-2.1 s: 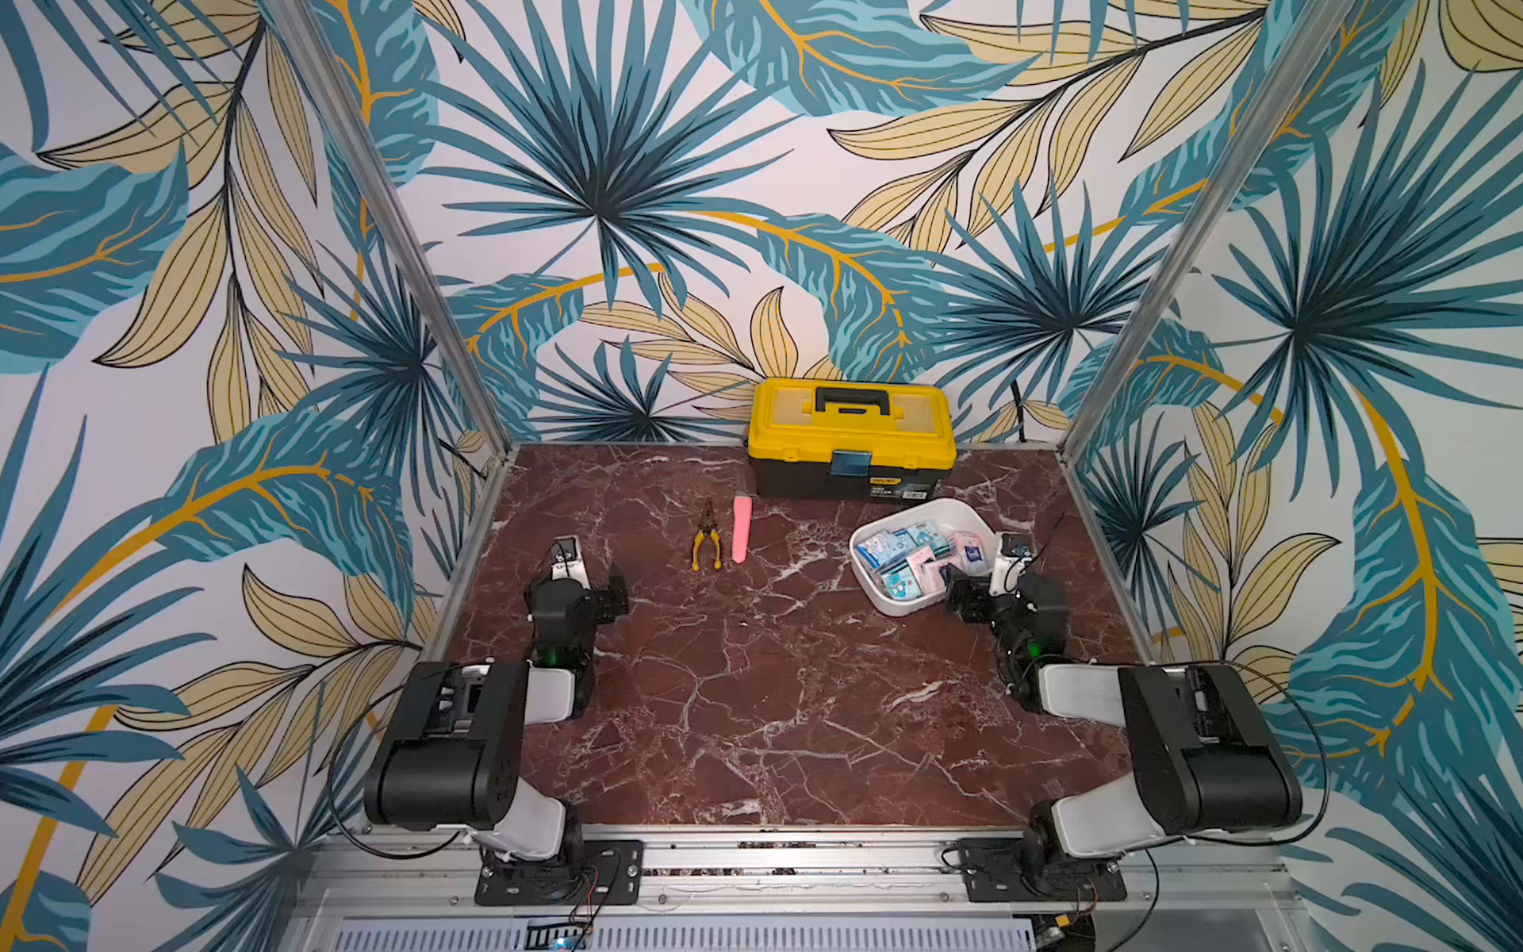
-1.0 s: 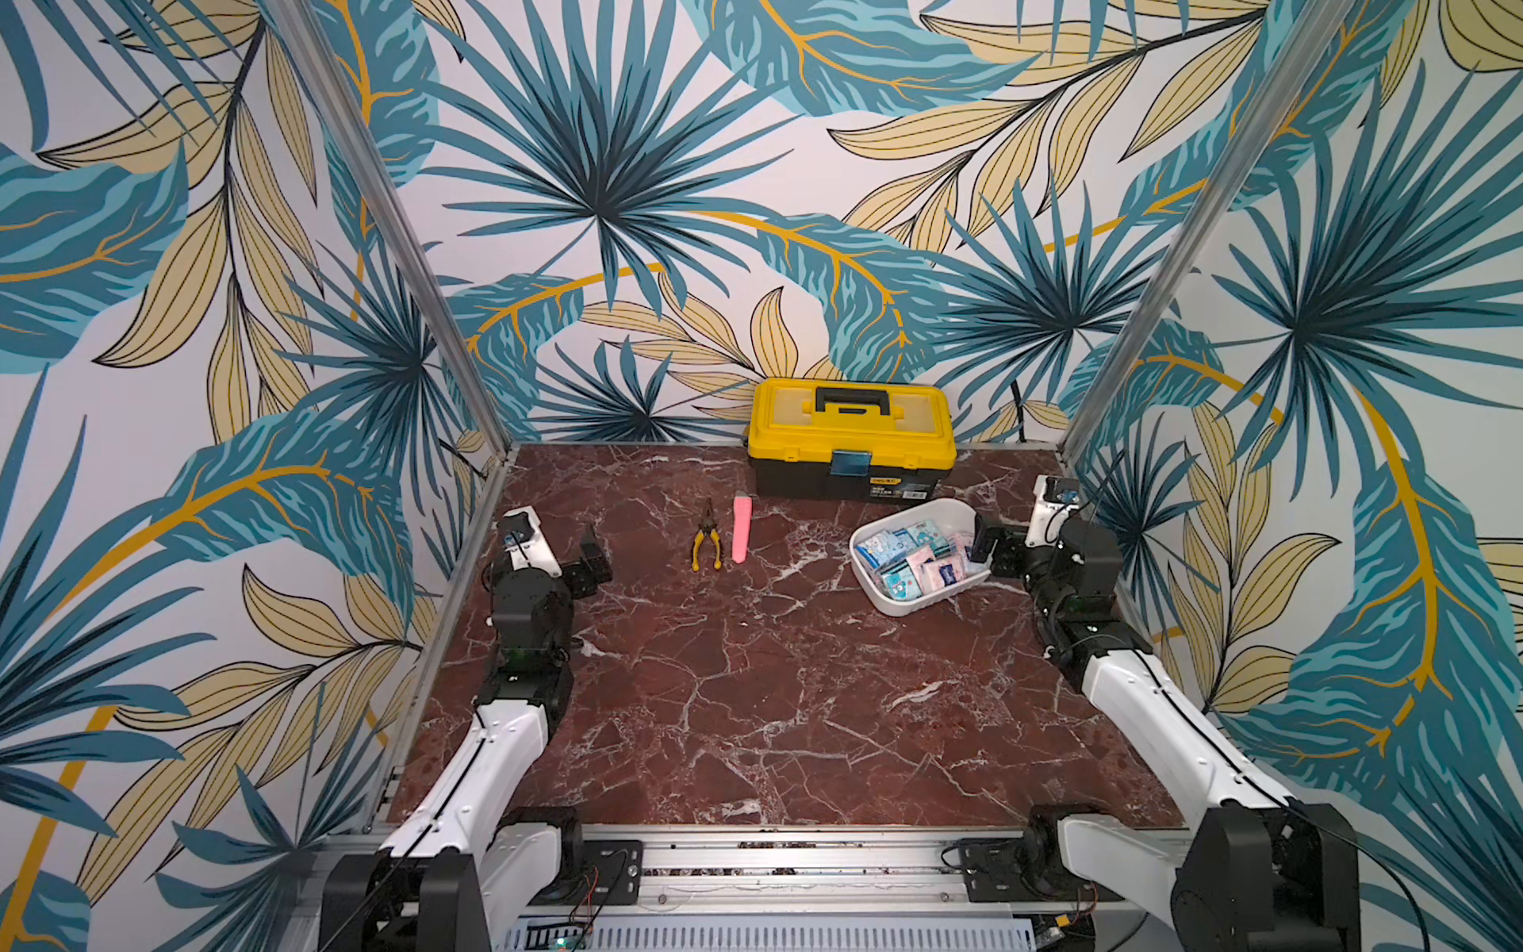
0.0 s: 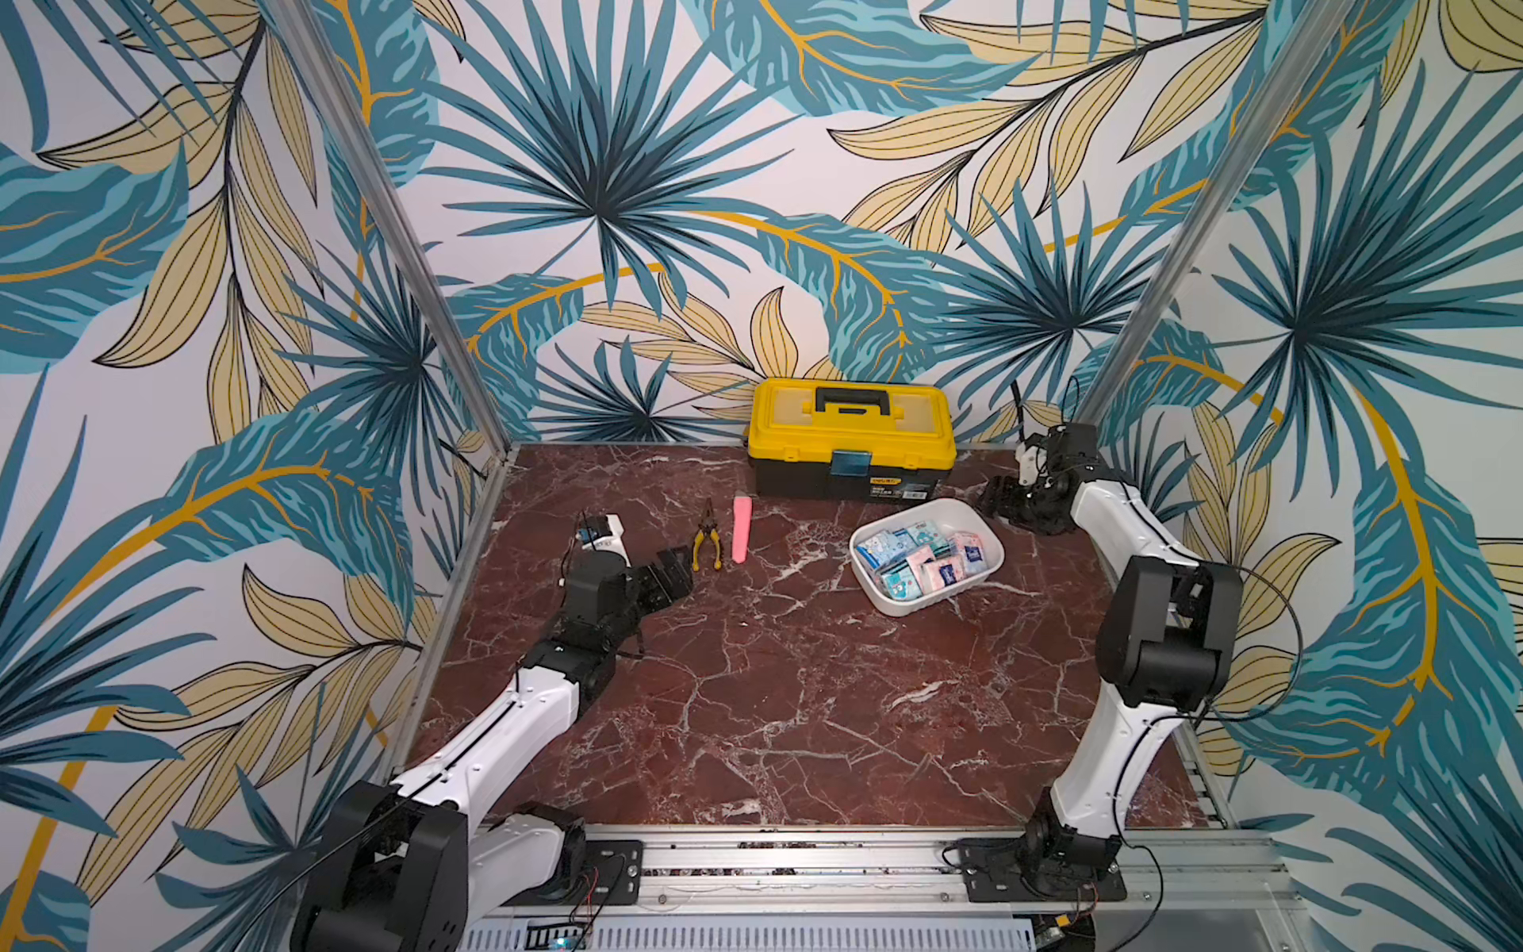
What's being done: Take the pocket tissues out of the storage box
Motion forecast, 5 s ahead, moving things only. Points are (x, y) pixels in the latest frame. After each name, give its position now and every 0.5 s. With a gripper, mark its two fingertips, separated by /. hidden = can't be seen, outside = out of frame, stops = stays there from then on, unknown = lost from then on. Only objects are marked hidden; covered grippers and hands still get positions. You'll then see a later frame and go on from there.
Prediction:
white storage box: (923, 555) (923, 555) (901, 550) (873, 574) (832, 572) (814, 569) stops
pink tissue pack: (921, 559) (919, 559) (892, 550) (863, 574) (821, 572) (804, 569) (804, 569) (804, 569) (804, 569) hidden hidden
teal tissue pack: (899, 581) (897, 581) (859, 561) (830, 586) (789, 581) (771, 578) stops
light blue tissue pack: (883, 550) (880, 550) (863, 527) (835, 550) (795, 547) (778, 545) (778, 545) (778, 545) hidden hidden hidden
pink tissue pack: (968, 552) (968, 552) (946, 566) (920, 591) (880, 589) (861, 585) stops
robot's left gripper: (638, 570)/(687, 551) (637, 576)/(686, 555) (634, 578)/(684, 556) (634, 584)/(685, 564) (637, 578)/(689, 559) (642, 562)/(696, 547) (715, 549)/(772, 551) (764, 524)/(810, 543) (783, 565)/(832, 570) stops
robot's right gripper: (976, 505)/(1011, 516) (962, 519)/(979, 527) (960, 540)/(965, 542) (940, 565)/(944, 567) (885, 562)/(890, 564) (884, 545)/(910, 551) (919, 554)/(966, 562) (931, 573)/(989, 585) (944, 574)/(1004, 592) stops

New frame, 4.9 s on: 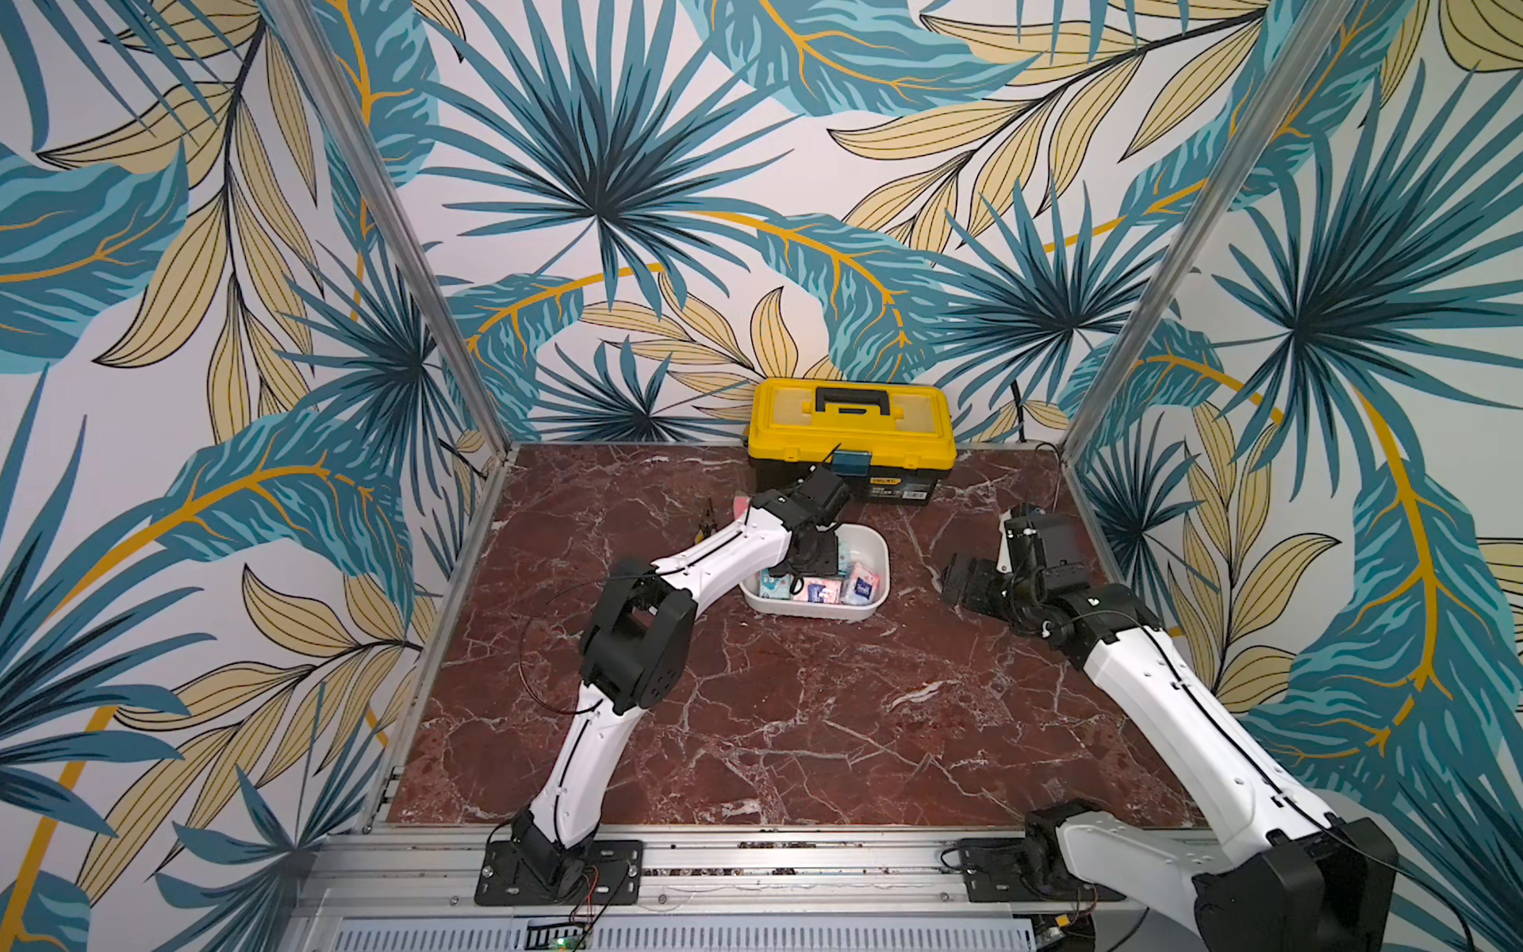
pink tissue pack: hidden hidden hidden (798, 548) (733, 594) (705, 638) (708, 657) stops
robot's left gripper: (792, 566)/(828, 566) (792, 565)/(825, 568) (795, 561)/(822, 565) (793, 512)/(822, 514) (720, 543)/(750, 542) (690, 624)/(719, 622) (700, 643)/(728, 641) (688, 643)/(730, 641) (686, 574)/(747, 573) (732, 554)/(789, 553) (747, 564)/(787, 563)

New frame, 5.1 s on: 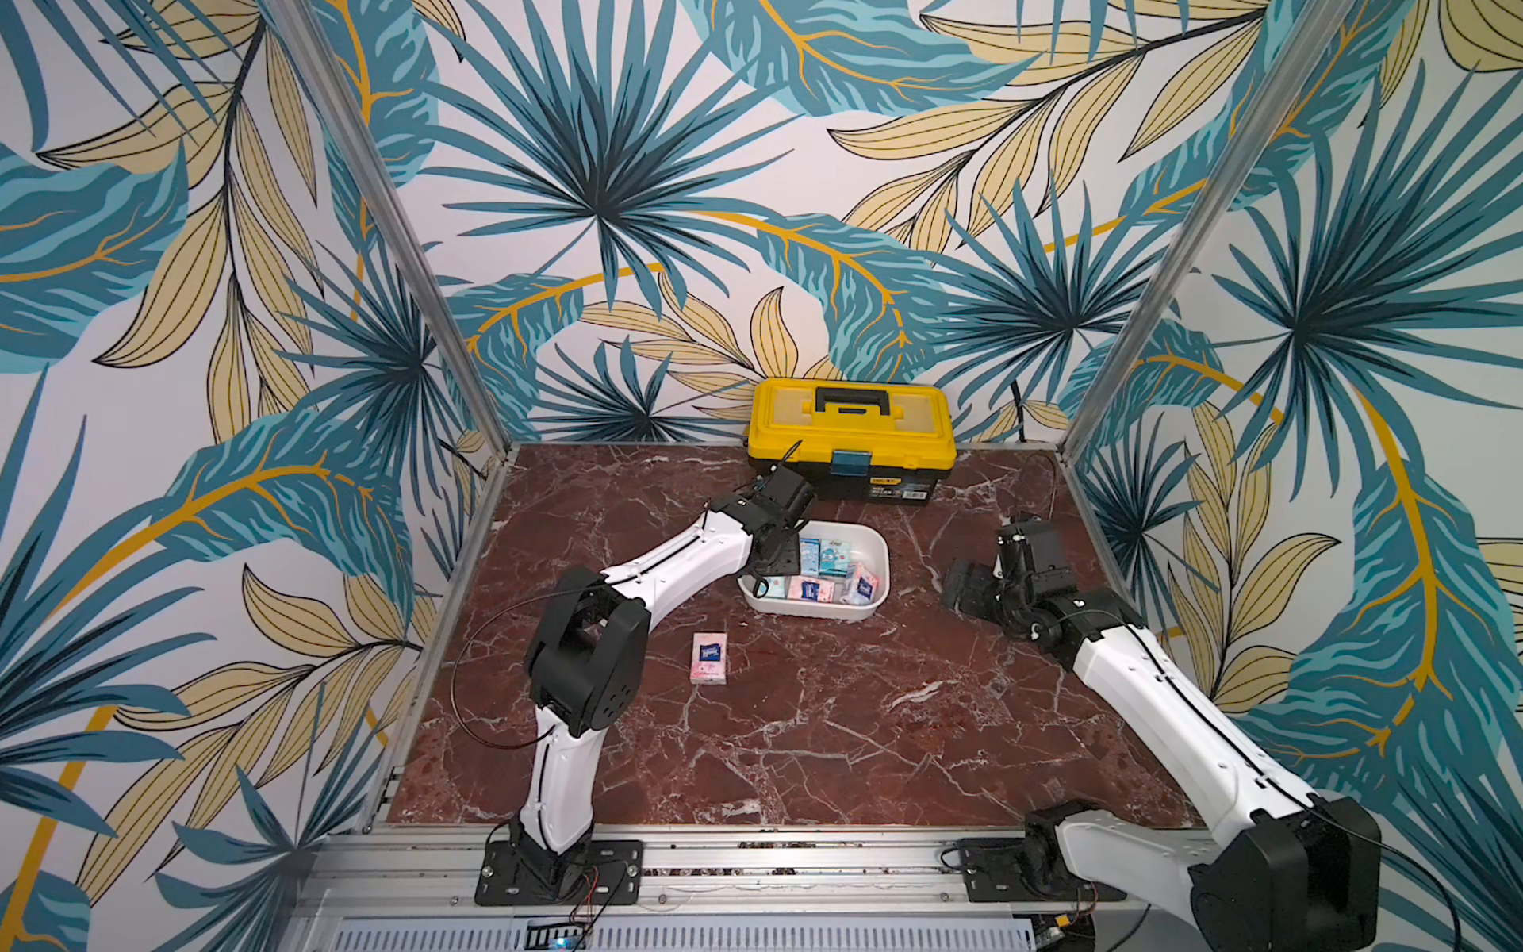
teal tissue pack: (769, 578) (769, 578) (771, 578) (773, 574) (778, 566) (785, 603) (786, 653) (781, 662) stops
robot's left gripper: (750, 563)/(788, 562) (752, 570)/(791, 569) (759, 570)/(791, 570) (761, 570)/(790, 570) (769, 545)/(800, 545) (776, 575)/(809, 574) (767, 636)/(799, 635) (768, 642)/(799, 640) (764, 649)/(798, 646) (754, 648)/(805, 644) (741, 599)/(804, 594)

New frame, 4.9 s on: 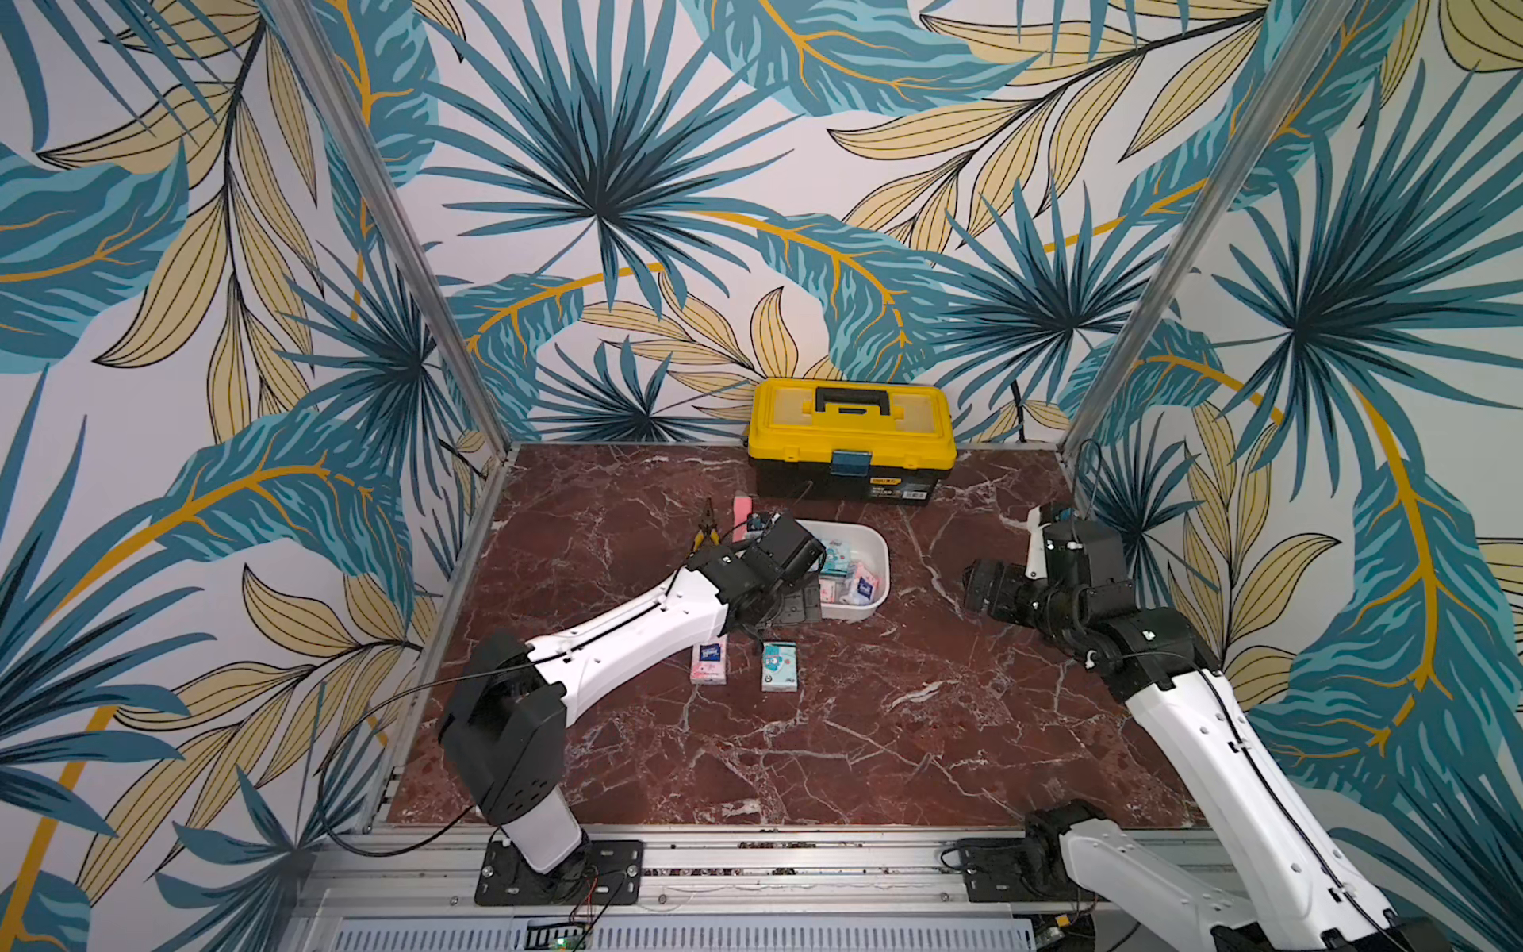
robot's left gripper: (744, 606)/(807, 600) (698, 570)/(763, 566) (647, 578)/(710, 572) (643, 605)/(706, 600) (644, 620)/(705, 611) (640, 626)/(701, 614) stops
robot's right gripper: (965, 573)/(1031, 589) (947, 553)/(1008, 572) (893, 542)/(950, 557) (844, 522)/(896, 531) (791, 528)/(837, 520) (766, 542)/(798, 514) (766, 559)/(786, 523) (767, 557)/(784, 518) (764, 555)/(780, 517) (761, 564)/(773, 528) (760, 571)/(771, 534)

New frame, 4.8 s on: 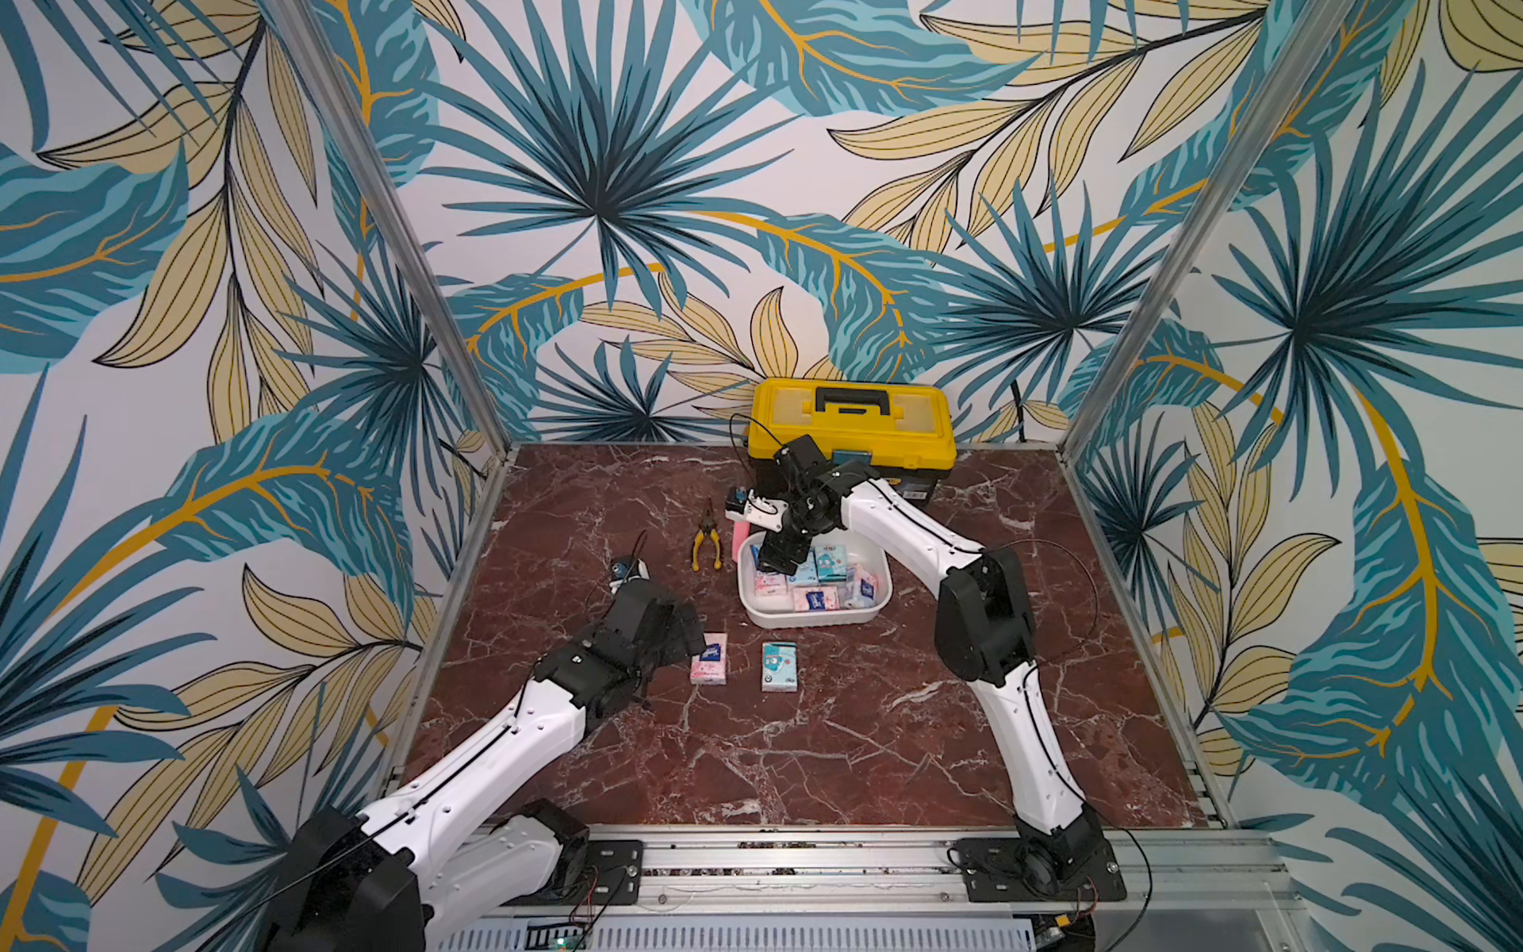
light blue tissue pack: (776, 557) (777, 560) (778, 563) (778, 563) (778, 564) (778, 564) (778, 564) (778, 564) (781, 562) (802, 564) (823, 566)
robot's right gripper: (759, 568)/(772, 529) (758, 568)/(770, 528) (761, 578)/(772, 540) (760, 577)/(770, 537) (761, 578)/(771, 538) (764, 581)/(773, 543) (763, 586)/(773, 546) (770, 586)/(778, 552) (774, 583)/(781, 562) (792, 556)/(807, 541) (825, 618)/(848, 613)

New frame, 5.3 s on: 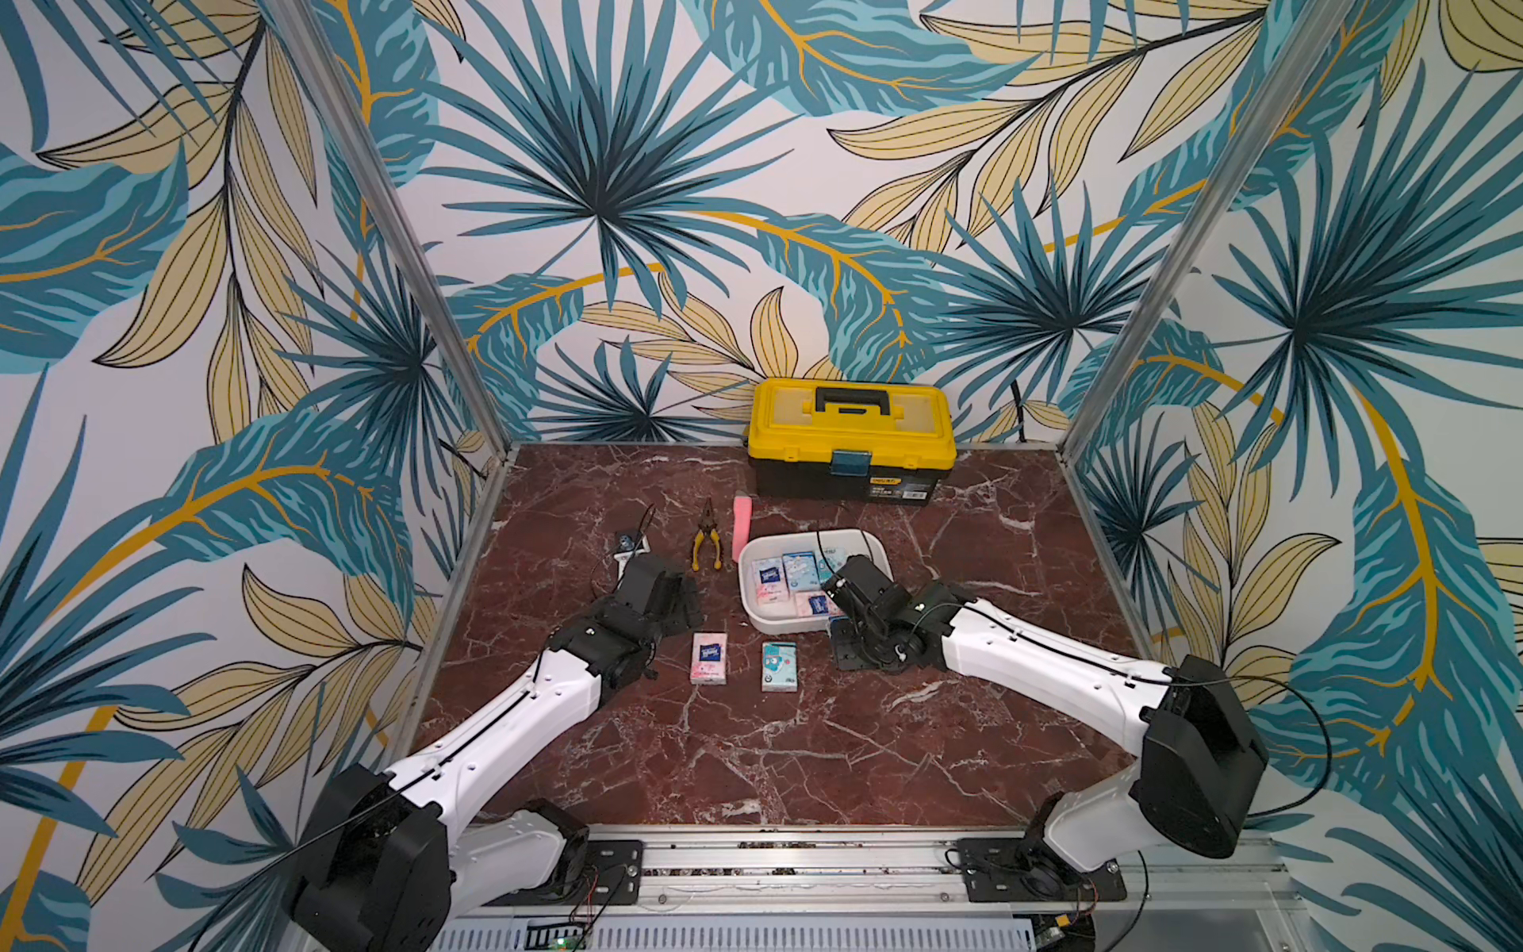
pink tissue pack: hidden hidden (866, 590) hidden (866, 590) (866, 590) (866, 590) (866, 590) hidden (921, 627) (926, 657)
robot's right gripper: (838, 650)/(861, 648) (845, 678)/(868, 676) (825, 669)/(867, 668) (821, 611)/(872, 610) (834, 571)/(877, 570) (839, 586)/(876, 583) (848, 594)/(870, 592) (856, 591)/(869, 589) (883, 567)/(897, 566) (920, 628)/(935, 626) (911, 651)/(924, 649)

